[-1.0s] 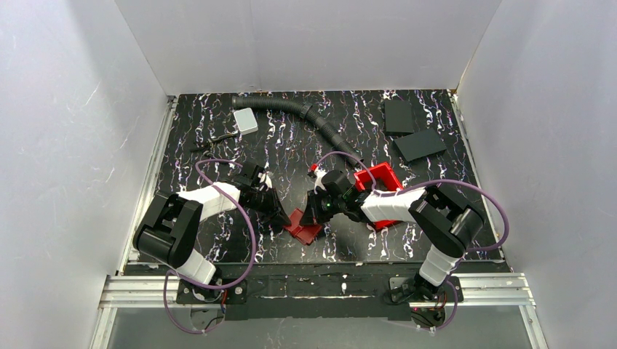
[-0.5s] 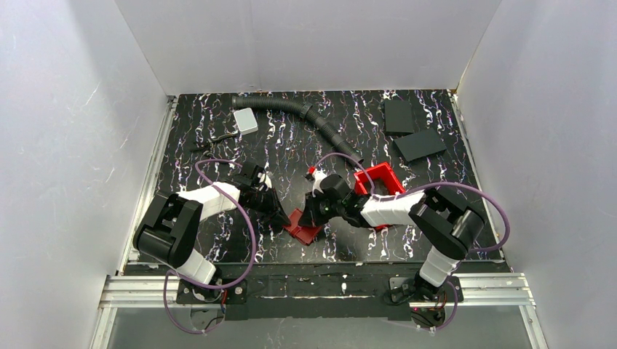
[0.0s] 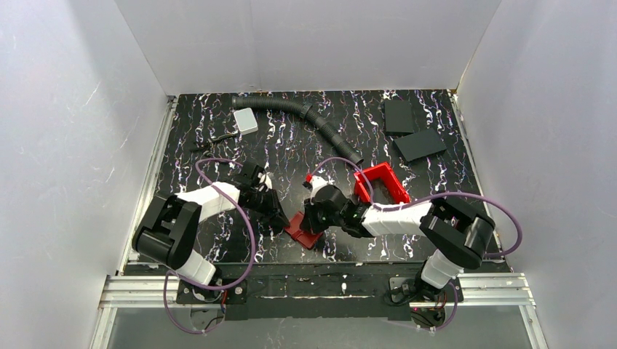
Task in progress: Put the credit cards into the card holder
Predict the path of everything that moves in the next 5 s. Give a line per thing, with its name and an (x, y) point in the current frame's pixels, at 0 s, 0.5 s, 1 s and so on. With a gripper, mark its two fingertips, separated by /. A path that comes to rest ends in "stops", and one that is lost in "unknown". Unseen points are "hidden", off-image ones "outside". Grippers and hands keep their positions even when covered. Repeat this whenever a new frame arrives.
red card holder: (304, 230) (304, 235) (306, 239) (308, 242) stops
robot's left gripper: (288, 224)/(289, 223) (296, 215)/(298, 214) (296, 238)/(297, 238) (295, 244)/(296, 244) (295, 245)/(296, 245) (295, 245)/(296, 245) (295, 245)/(296, 245) (299, 221)/(301, 220) (304, 230)/(305, 230) stops
robot's right gripper: (302, 226)/(302, 226) (302, 232)/(302, 232) (302, 234)/(302, 234) (302, 235)/(306, 235) (306, 239)/(307, 239) (306, 241)/(307, 241) (305, 240)/(305, 240) (305, 238)/(305, 238) (306, 238)/(306, 238) (308, 241)/(308, 241) (308, 243)/(308, 243)

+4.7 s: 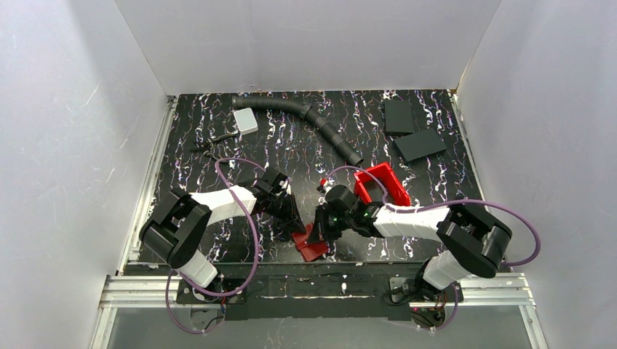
red card holder: (309, 244) (309, 244) (309, 244) (309, 244) (309, 244) (309, 241) (309, 238) (308, 238) (302, 224) (290, 170) (286, 160)
robot's left gripper: (304, 231)/(305, 231) (304, 231)/(305, 231) (304, 231)/(305, 230) (304, 231)/(305, 231) (304, 231)/(305, 231) (298, 212)/(300, 211) (287, 204)/(299, 200) (269, 214)/(285, 210) (255, 214)/(273, 212) (249, 218)/(267, 216) (232, 188)/(256, 187)
robot's right gripper: (308, 241)/(308, 241) (308, 243)/(308, 243) (308, 242)/(308, 242) (308, 243)/(308, 243) (309, 244)/(309, 244) (302, 227)/(312, 224) (313, 230)/(330, 225) (303, 247)/(325, 232) (295, 216)/(313, 207) (277, 167)/(298, 160) (290, 139)/(317, 130)

